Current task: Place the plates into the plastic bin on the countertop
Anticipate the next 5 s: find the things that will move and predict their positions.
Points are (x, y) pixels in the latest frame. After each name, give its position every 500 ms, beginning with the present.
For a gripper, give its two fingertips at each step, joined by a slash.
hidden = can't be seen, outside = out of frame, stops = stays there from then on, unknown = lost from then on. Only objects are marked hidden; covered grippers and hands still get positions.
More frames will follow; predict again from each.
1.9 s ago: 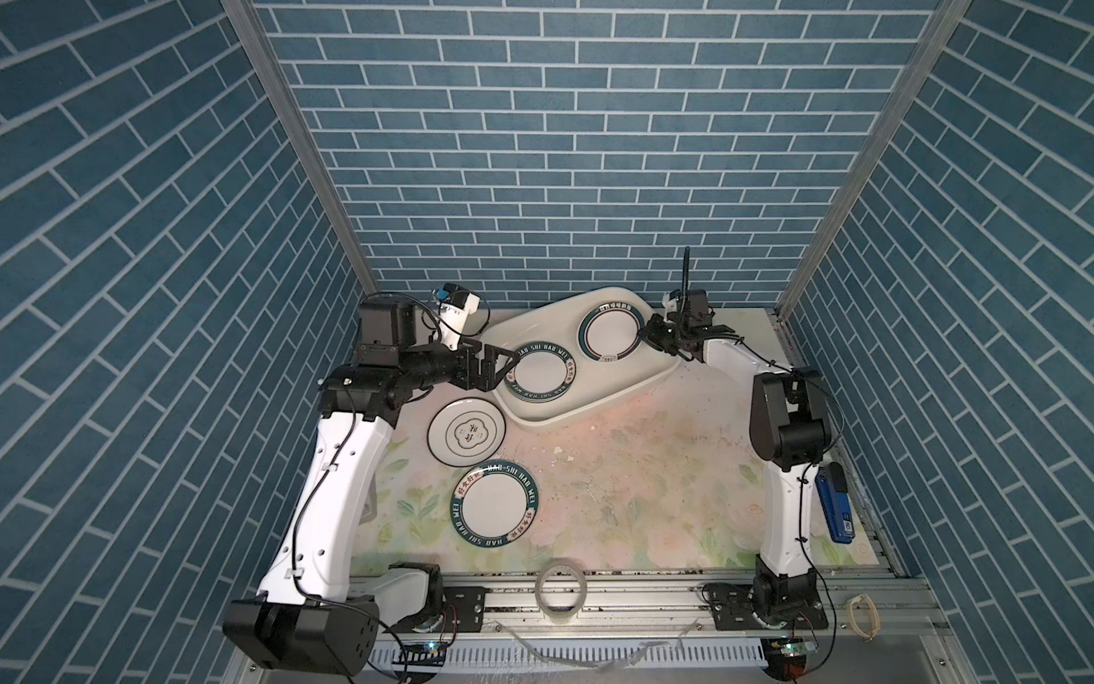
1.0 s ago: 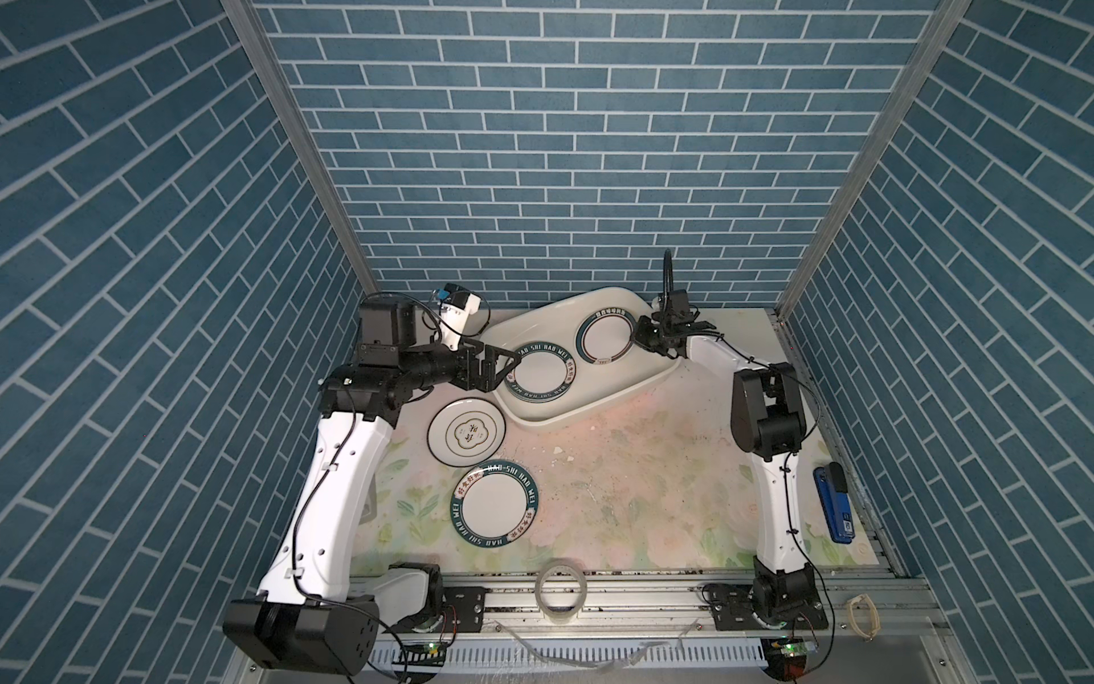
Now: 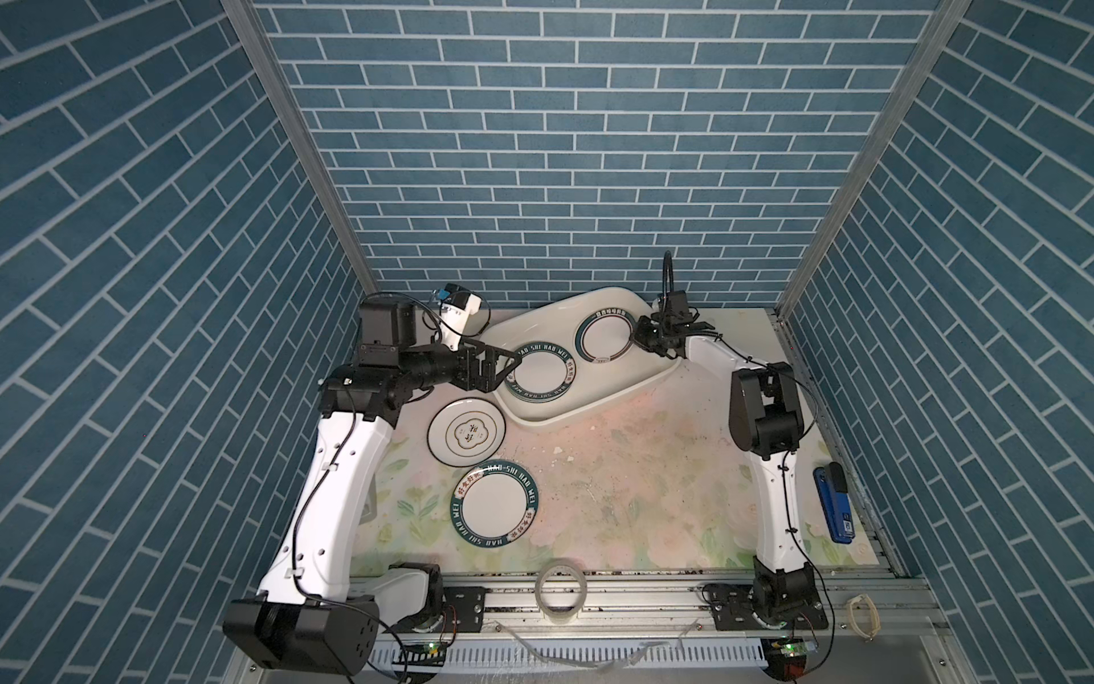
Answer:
robot's right gripper: (629, 336)/(630, 337) (629, 336)/(630, 337) (629, 336)/(633, 338) (629, 339)/(633, 341) (635, 329)/(642, 333) (618, 395)/(626, 396) (574, 480)/(583, 479) (541, 505)/(553, 502) (534, 506)/(546, 503) (525, 504)/(536, 501) (528, 500)/(533, 499)

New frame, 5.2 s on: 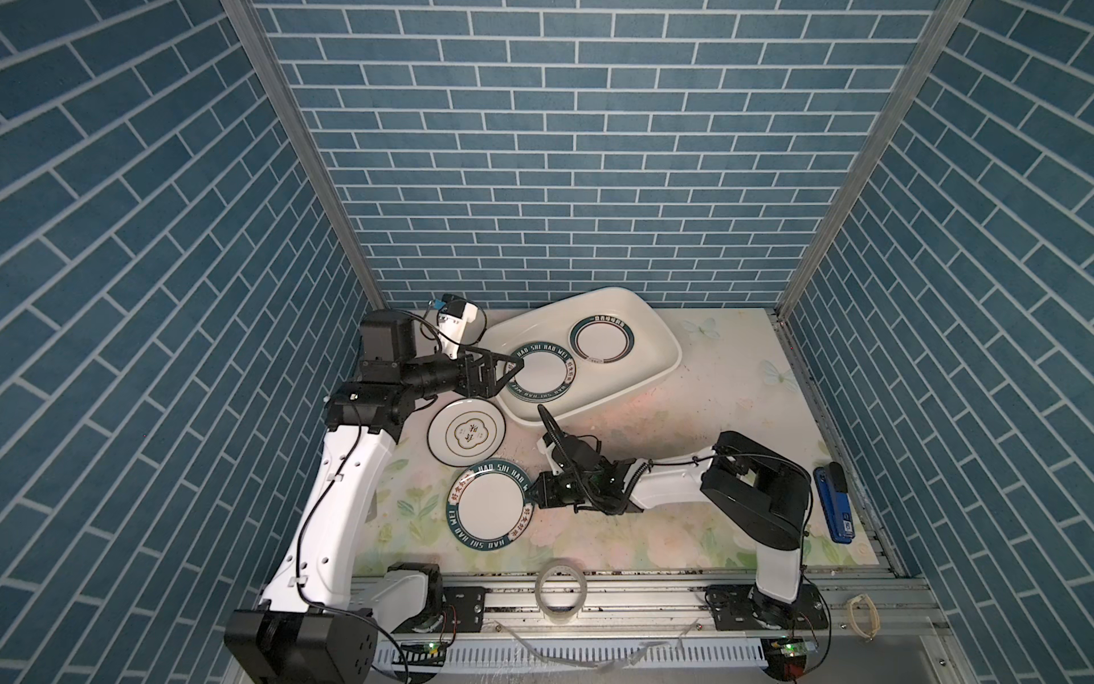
green-rimmed lettered plate: (489, 504) (492, 504) (499, 506) (501, 498) (497, 477) (529, 424) (553, 395) (564, 383) (563, 373) stops
robot's left gripper: (490, 353)/(522, 362) (491, 353)/(522, 363) (484, 346)/(518, 356) (470, 342)/(508, 350) (453, 325)/(497, 338) (444, 339)/(490, 345) (487, 373)/(515, 373) (508, 374)/(523, 372) (522, 376)/(529, 373) stops
robot's right gripper: (527, 496)/(529, 496) (529, 494)/(530, 494) (536, 494)/(537, 494) (538, 490)/(539, 489) (537, 463)/(538, 463) (567, 414)/(568, 414) (601, 384)/(602, 384) (607, 377)/(607, 377) (604, 367)/(605, 367) stops

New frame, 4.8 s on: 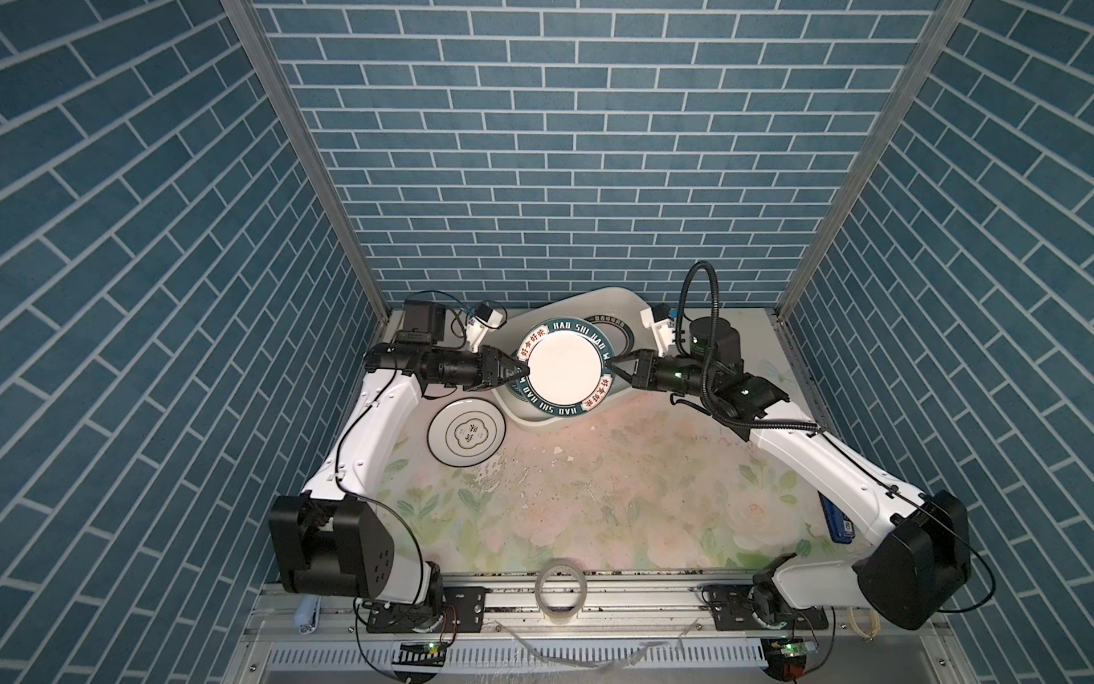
green-rimmed lettered plate: (564, 368) (566, 368) (561, 352) (571, 329) (588, 316) (598, 318) (600, 324) stops
robot's left gripper: (523, 373)/(529, 371) (525, 371)/(527, 371) (521, 353)/(522, 353) (529, 329)/(531, 328) (560, 317)/(562, 316) (569, 321)/(571, 320) (576, 322)/(578, 321) (575, 327)/(576, 327) stops
robot's right gripper: (608, 362)/(609, 362) (608, 364)/(609, 364) (615, 348)/(627, 350) (673, 341)/(686, 345) (680, 372)/(694, 377) (681, 380)/(695, 386) (679, 392)/(693, 398) stops

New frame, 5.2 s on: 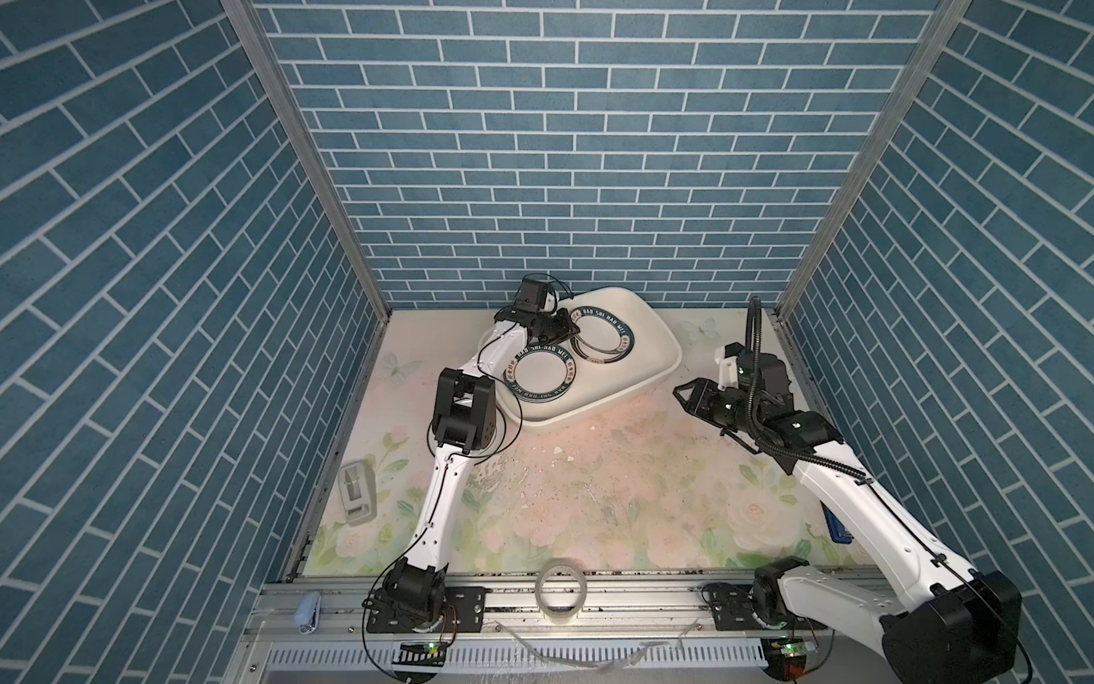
robot's left gripper: (574, 331)/(579, 329) (573, 331)/(580, 328) (574, 335)/(581, 331) (573, 336)/(584, 330) (573, 337)/(587, 328) (572, 337)/(589, 327) (570, 338)/(589, 326) (572, 339)/(591, 327) (574, 329)/(594, 319) (527, 273)/(559, 274) (432, 405)/(461, 391)
robot's right gripper: (676, 390)/(689, 397) (676, 390)/(689, 397) (676, 392)/(689, 399) (676, 391)/(689, 398) (676, 391)/(689, 398) (676, 391)/(689, 398) (676, 391)/(689, 398) (677, 390)/(689, 397) (678, 389)/(691, 396) (659, 371)/(668, 377) (634, 381)/(641, 385)

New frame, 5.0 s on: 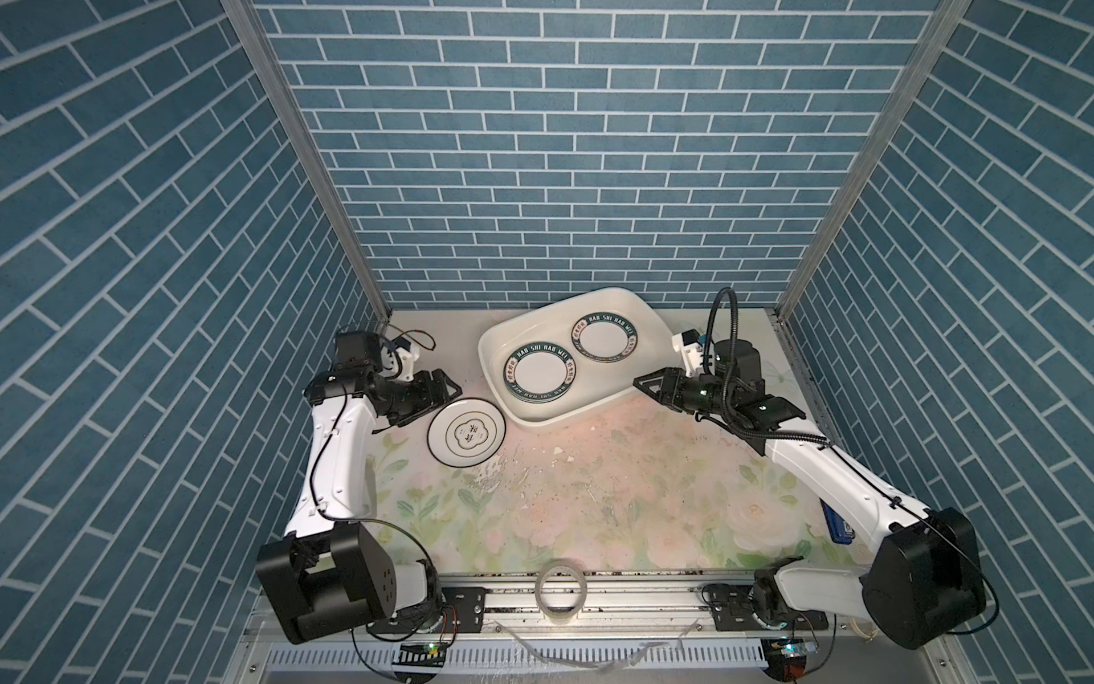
white plate with thin dark rim: (467, 431) (467, 431) (467, 431) (467, 431) (467, 431) (467, 431) (467, 431) (467, 432) (474, 439) (482, 448) (490, 456)
robot's left gripper: (432, 405)/(461, 391) (419, 425)/(445, 410) (415, 436)/(440, 422) (414, 423)/(437, 411) (421, 383)/(451, 375) (441, 383)/(469, 372) (443, 387)/(470, 375) (448, 401)/(473, 388) (452, 414)/(474, 403) (454, 426)/(475, 415) (460, 437)/(479, 427)
robot's right gripper: (634, 381)/(641, 385) (630, 391)/(636, 394) (630, 391)/(636, 394) (629, 390)/(635, 392) (594, 415)/(602, 417) (604, 419)/(613, 421) (608, 425)/(617, 427) (610, 424)/(618, 426) (610, 425)/(618, 426) (609, 429)/(618, 431) (602, 440)/(611, 443)

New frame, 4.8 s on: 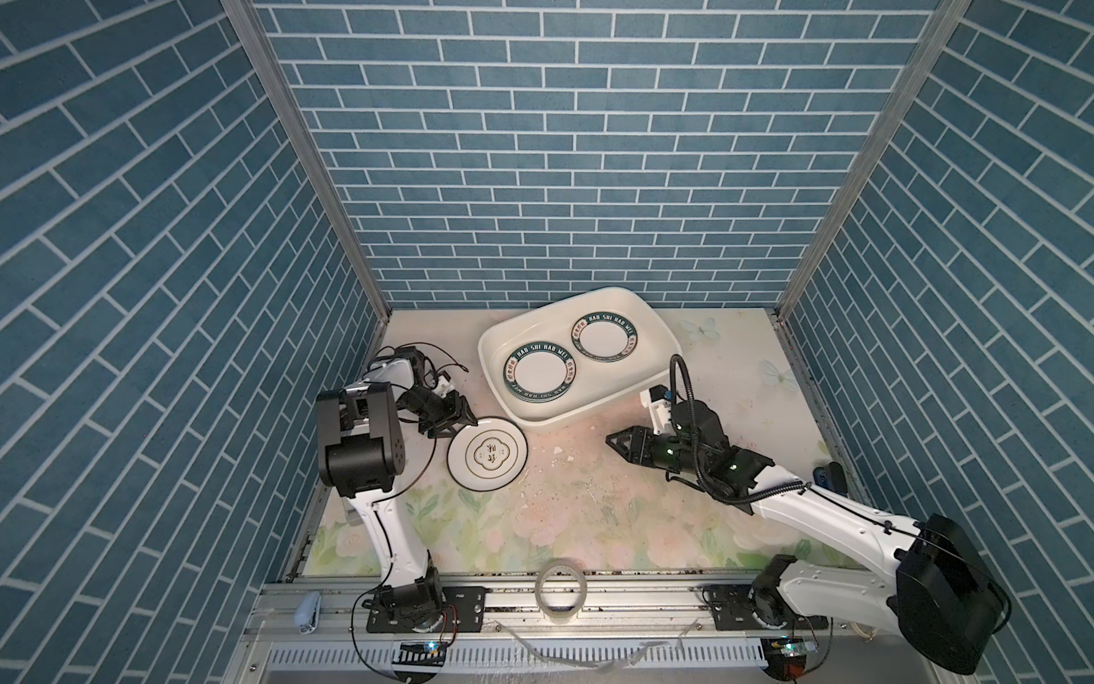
white plate with thin dark rim: (487, 453) (494, 460) (494, 460) (494, 460) (499, 463) (509, 468) (519, 471) (521, 472) (526, 476) (531, 466) (536, 453)
robot's left gripper: (458, 434)/(477, 424) (468, 443)/(486, 433) (470, 434)/(493, 425) (457, 446)/(484, 434) (464, 453)/(489, 440) (472, 460)/(495, 447) (481, 459)/(503, 448) (484, 459)/(506, 448) (474, 446)/(502, 437) (456, 417)/(490, 413) (452, 407)/(487, 405)
robot's right gripper: (607, 440)/(616, 442) (595, 452)/(605, 456) (581, 463)/(592, 467) (572, 460)/(582, 464) (565, 457)/(575, 462) (556, 461)/(566, 466) (549, 467)/(557, 471) (553, 471)/(554, 472) (557, 475)/(558, 476) (561, 481)/(562, 482) (571, 489)/(572, 490)

